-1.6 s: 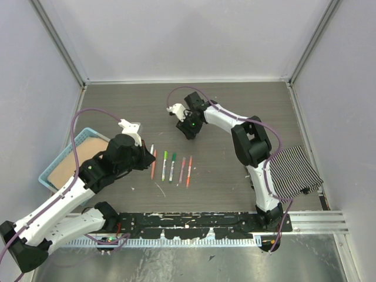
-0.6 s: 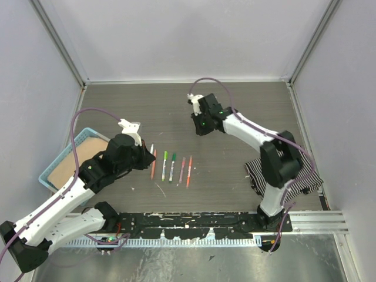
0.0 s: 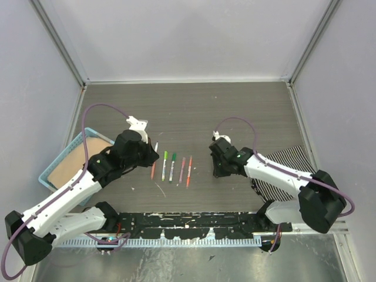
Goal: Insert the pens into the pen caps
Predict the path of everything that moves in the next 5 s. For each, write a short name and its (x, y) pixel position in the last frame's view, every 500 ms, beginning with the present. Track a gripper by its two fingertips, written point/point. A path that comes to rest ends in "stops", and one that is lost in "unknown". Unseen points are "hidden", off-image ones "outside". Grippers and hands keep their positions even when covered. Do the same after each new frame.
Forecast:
white pen: (155, 153) (155, 152) (156, 152) (156, 152) (157, 152) (174, 154) (182, 153) (184, 153) stops
blue pen cap: hidden hidden (218, 182) hidden hidden (200, 133) (201, 131) (197, 132) (193, 134) (192, 135) (191, 137)
robot's left gripper: (156, 155)/(156, 155) (158, 153)/(158, 153) (158, 153)/(158, 153) (158, 154)/(158, 154) (158, 154)/(158, 154) (178, 159)/(178, 159) (185, 153)/(185, 153) (188, 154)/(188, 154) stops
robot's right gripper: (216, 173)/(218, 173) (217, 181)/(219, 180) (215, 180)/(221, 179) (215, 181)/(218, 180) (209, 158)/(212, 157) (199, 132)/(201, 132) (202, 128)/(203, 127) (195, 130)/(196, 130) (192, 132)/(193, 132) stops

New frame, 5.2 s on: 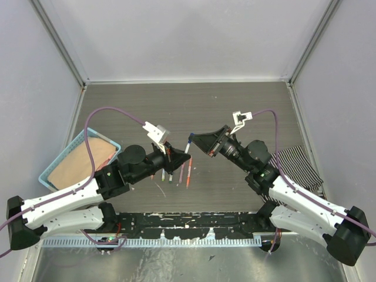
white pen: (186, 153) (186, 153) (185, 153) (184, 153) (184, 153) (184, 153) (184, 154) (185, 158) (185, 163) (186, 166) (186, 170)
blue pen cap: (191, 138) (190, 140) (189, 140) (188, 140) (187, 140) (187, 140) (187, 141) (189, 145) (191, 150) (190, 153) hidden
robot's left gripper: (189, 154)/(189, 154) (189, 155)/(189, 155) (188, 155)/(188, 155) (187, 154)/(187, 154) (187, 154)/(187, 154) (187, 154)/(187, 154) (187, 154)/(187, 154) (187, 159)/(187, 159) (189, 162)/(189, 162) (190, 164)/(190, 164) (189, 169)/(189, 169)
robot's right gripper: (190, 136)/(191, 136) (189, 138)/(190, 137) (186, 144)/(190, 142) (191, 136)/(201, 132) (184, 132)/(194, 131) (185, 134)/(188, 133) (184, 135)/(186, 135) (186, 142)/(188, 141) (187, 146)/(190, 146) (185, 150)/(188, 149) (185, 155)/(187, 154)

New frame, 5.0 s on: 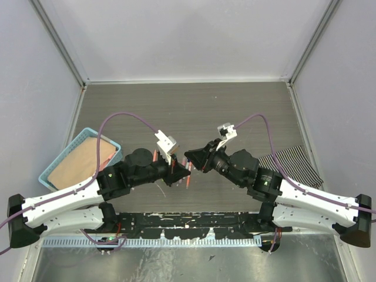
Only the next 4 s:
white pen: (186, 170) (178, 156) (175, 156) (183, 157) (193, 166) (201, 174) stops
blue pen cap: hidden (177, 141) (175, 142) (184, 144) hidden hidden hidden hidden (202, 164)
robot's left gripper: (189, 169)/(189, 169) (183, 156)/(183, 156) (176, 159)/(176, 159) (185, 161)/(185, 161) (199, 174)/(199, 174) (201, 178)/(201, 178) (198, 176)/(201, 177) (197, 174)/(203, 175) (166, 138)/(183, 140)
robot's right gripper: (184, 155)/(187, 154) (181, 153)/(192, 148) (196, 148)/(214, 143) (221, 144)/(237, 146) (248, 144)/(265, 149) (249, 147)/(266, 152) (249, 147)/(266, 152) (247, 148)/(266, 153) (247, 146)/(268, 149)

